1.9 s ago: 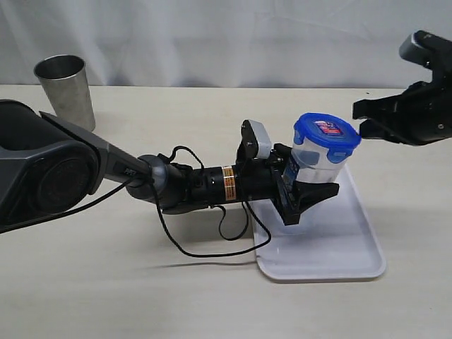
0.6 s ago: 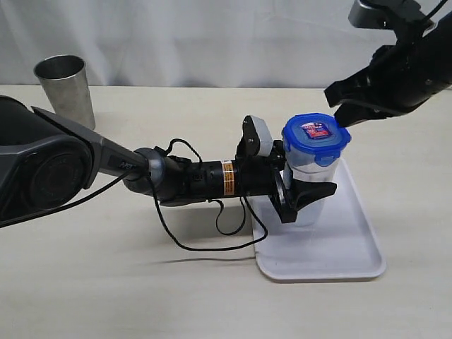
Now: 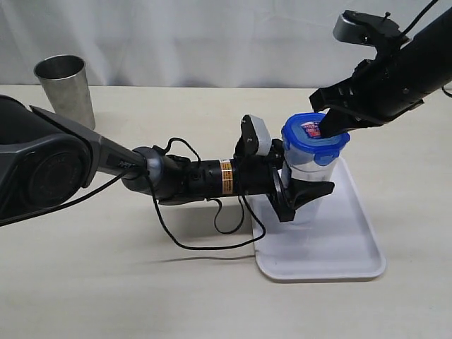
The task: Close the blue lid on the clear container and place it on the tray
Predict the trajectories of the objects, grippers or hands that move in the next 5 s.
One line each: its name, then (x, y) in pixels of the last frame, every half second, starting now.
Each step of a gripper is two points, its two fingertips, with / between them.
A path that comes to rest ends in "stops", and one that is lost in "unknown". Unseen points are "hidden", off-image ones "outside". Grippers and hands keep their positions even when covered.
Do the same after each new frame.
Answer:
robot's left gripper: (320, 158)/(336, 189) (314, 165)/(330, 204) (298, 156)/(308, 197) (287, 153)/(289, 182) (261, 158)/(261, 158) (203, 96)/(203, 96) (121, 41)/(121, 41) outside outside outside outside
robot's right gripper: (322, 134)/(324, 134) (321, 136)/(324, 136) (321, 136)/(324, 136) (321, 136)/(324, 136) (321, 136)/(324, 136) (331, 85)/(333, 85) outside outside outside outside outside

